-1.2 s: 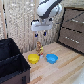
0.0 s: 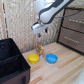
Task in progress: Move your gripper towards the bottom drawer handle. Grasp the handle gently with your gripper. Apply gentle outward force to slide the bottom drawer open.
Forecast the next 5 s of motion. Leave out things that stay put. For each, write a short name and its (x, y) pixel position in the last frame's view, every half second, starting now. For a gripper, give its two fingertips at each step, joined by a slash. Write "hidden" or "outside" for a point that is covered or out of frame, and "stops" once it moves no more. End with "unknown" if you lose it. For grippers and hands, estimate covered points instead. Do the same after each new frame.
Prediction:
gripper: (46, 32)/(40, 36) (49, 33)/(44, 37) (52, 33)/(48, 39) (55, 32)/(52, 39) (57, 35)/(55, 41) (62, 34)/(60, 41) (69, 36)/(66, 43) (76, 35)/(73, 41) (77, 38)/(74, 43) (76, 40)/(75, 42) (74, 41)/(74, 42)

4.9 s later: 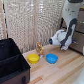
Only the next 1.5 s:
brown fabric drawer with white handle: (73, 40) (72, 41) (70, 42) (70, 43)
gripper: (75, 40)/(75, 41) (71, 42)/(71, 42) (68, 43)/(67, 44) (66, 44)/(65, 45)

